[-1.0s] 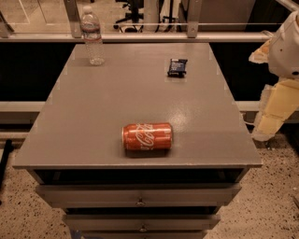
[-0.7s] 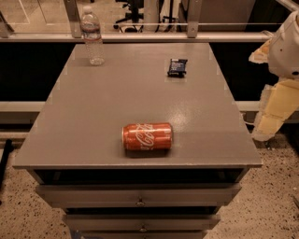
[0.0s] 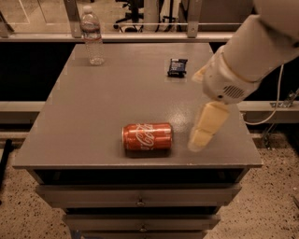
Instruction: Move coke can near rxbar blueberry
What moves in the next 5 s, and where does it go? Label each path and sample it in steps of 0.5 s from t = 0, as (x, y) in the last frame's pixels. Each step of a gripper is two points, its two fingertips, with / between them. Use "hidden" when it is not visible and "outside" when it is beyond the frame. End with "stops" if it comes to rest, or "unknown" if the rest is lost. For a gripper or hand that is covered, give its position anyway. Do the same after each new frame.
red coke can: (147, 137) (147, 137) (147, 137) (150, 133) (156, 121) (171, 105) (175, 100) (182, 90) (196, 80) (215, 68) (221, 59)
robot gripper with yellow fingers: (194, 148)/(194, 78) (156, 156)/(159, 91) (144, 157)/(147, 103) (143, 150)/(146, 110) (151, 135)/(154, 109) (165, 120)/(167, 93) (169, 115)/(171, 88) (177, 104)/(179, 79) (192, 91)/(194, 71) (210, 78)/(211, 59) (216, 70)/(217, 50)

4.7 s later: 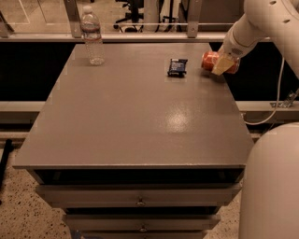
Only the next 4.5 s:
red coke can: (221, 63) (221, 57) (214, 59) (206, 63) (200, 64) (199, 62) (200, 61) stops
robot gripper with yellow fingers: (216, 73)/(216, 54) (215, 68)/(217, 49) (209, 69)/(211, 50) (201, 73)/(203, 53) (195, 74)/(197, 54) (194, 77)/(196, 45) (196, 81)/(199, 38) (199, 82)/(203, 39) (209, 80)/(218, 38) (221, 75)/(236, 34)

